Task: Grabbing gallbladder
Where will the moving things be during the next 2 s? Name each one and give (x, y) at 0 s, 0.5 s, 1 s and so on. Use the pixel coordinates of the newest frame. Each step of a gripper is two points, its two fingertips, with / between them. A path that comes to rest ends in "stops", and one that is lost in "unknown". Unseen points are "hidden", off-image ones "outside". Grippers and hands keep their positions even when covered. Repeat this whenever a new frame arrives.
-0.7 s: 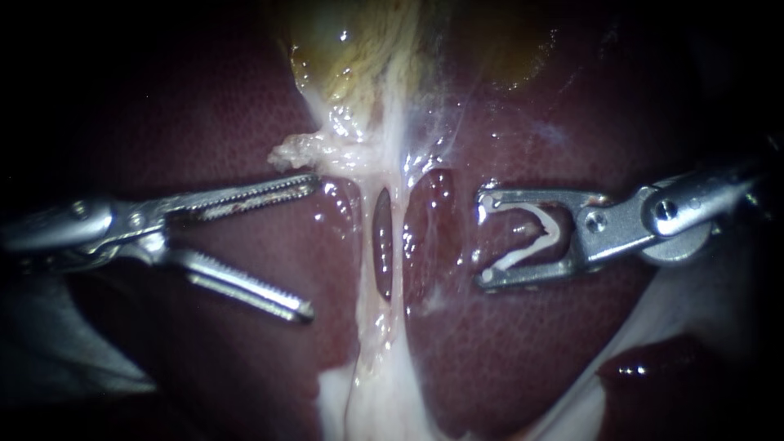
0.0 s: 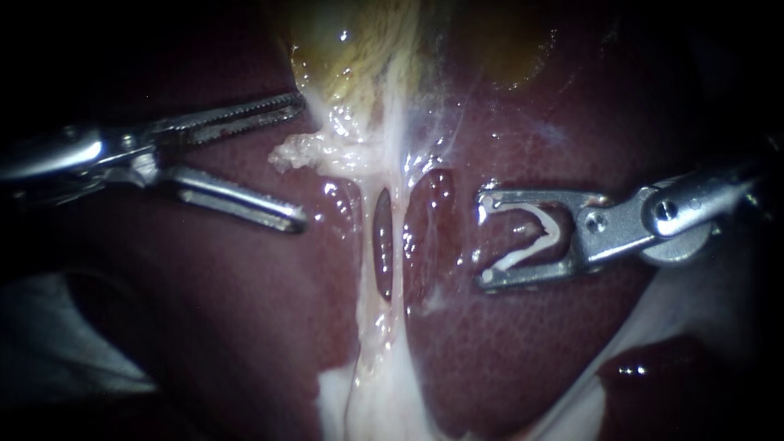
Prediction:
gallbladder with pale neck tissue: (360, 83) (361, 85) (364, 86) (360, 82) (350, 69)
left gripper: (301, 100)/(303, 224) (314, 126)/(318, 228) (334, 164)/(339, 185) (318, 140)/(323, 161) (275, 94)/(276, 112)

